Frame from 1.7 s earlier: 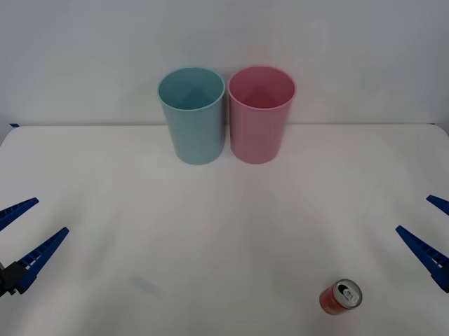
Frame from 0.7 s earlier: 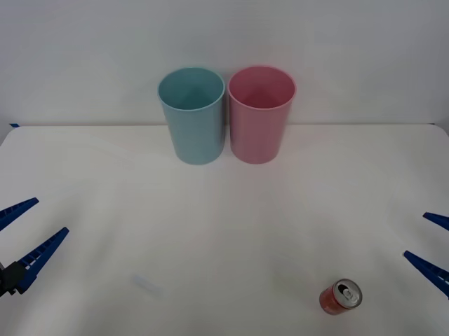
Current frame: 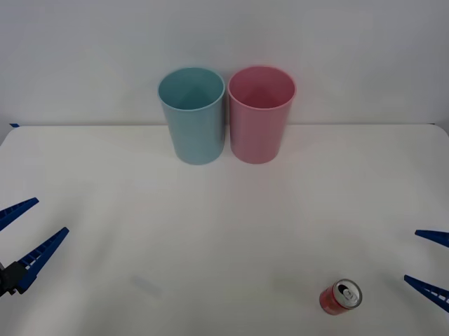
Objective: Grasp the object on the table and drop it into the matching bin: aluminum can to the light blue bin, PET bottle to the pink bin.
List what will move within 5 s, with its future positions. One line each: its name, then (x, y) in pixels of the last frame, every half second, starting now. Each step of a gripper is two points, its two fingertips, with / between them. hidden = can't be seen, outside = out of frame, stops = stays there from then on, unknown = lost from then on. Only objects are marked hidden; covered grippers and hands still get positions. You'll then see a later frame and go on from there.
red aluminum can: (341, 297) (341, 297) (341, 297) (341, 297) (341, 297) (341, 297) (341, 297) (341, 297) (337, 294) (339, 281) (342, 266)
robot's right gripper: (409, 277)/(419, 236) (412, 307)/(421, 261) (394, 331)/(400, 281) (362, 335)/(371, 286) (335, 324)/(347, 278) (319, 317)/(334, 273) (315, 315)/(332, 270) (316, 311)/(329, 275) (320, 292)/(322, 289) (322, 284)/(323, 281) (324, 268)/(326, 264)

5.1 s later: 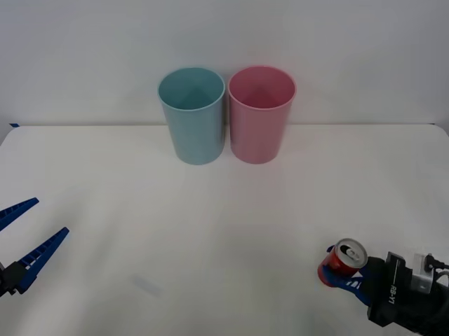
red aluminum can: (342, 262) (335, 221) (328, 179) (314, 138) (277, 95) (241, 61) (215, 44) (197, 39) (193, 56) hidden hidden
robot's right gripper: (324, 259)/(326, 256) (325, 223)/(326, 219) (320, 182)/(321, 179) (296, 133)/(298, 130) (259, 87)/(261, 85) (223, 60)/(225, 58) (201, 42)/(204, 40) (186, 38)/(189, 37) (178, 44)/(188, 39) (163, 47)/(202, 31) (175, 49)/(213, 33)

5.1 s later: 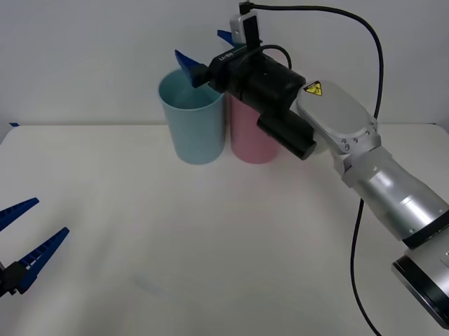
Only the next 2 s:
robot's right gripper: (180, 54)/(218, 36) (214, 89)/(246, 64) (265, 139)/(288, 103) (322, 171)/(343, 133) (364, 197)/(385, 161)

